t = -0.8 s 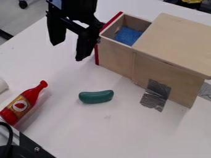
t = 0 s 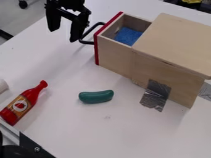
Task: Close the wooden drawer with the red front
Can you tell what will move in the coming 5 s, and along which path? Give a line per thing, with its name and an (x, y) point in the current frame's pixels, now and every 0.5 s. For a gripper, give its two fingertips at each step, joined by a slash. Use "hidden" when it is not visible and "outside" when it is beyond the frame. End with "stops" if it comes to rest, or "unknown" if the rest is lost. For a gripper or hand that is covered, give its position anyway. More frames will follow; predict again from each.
wooden drawer with red front: (125, 46) (125, 46) (125, 46) (125, 46) (125, 46) (126, 47) (128, 47) (130, 49) (134, 50) (134, 50) (138, 52)
black robot gripper: (54, 30)/(75, 40) (57, 27)/(74, 38) (68, 24)/(83, 35) (80, 18)/(95, 28) (86, 19)/(99, 29) (88, 22)/(101, 32) (88, 26)/(102, 35) (90, 28)/(104, 36) (94, 29)/(107, 38) (94, 29)/(107, 38) (98, 31)/(111, 39)

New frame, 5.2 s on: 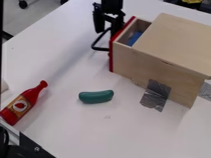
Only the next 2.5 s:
wooden drawer with red front: (140, 52) (155, 57) (159, 58) (161, 59) stops
black robot gripper: (100, 31)/(113, 40) (115, 36)/(129, 44) (119, 38)/(133, 45) (120, 40)/(134, 46) (116, 35)/(130, 45) (114, 21)/(130, 32)

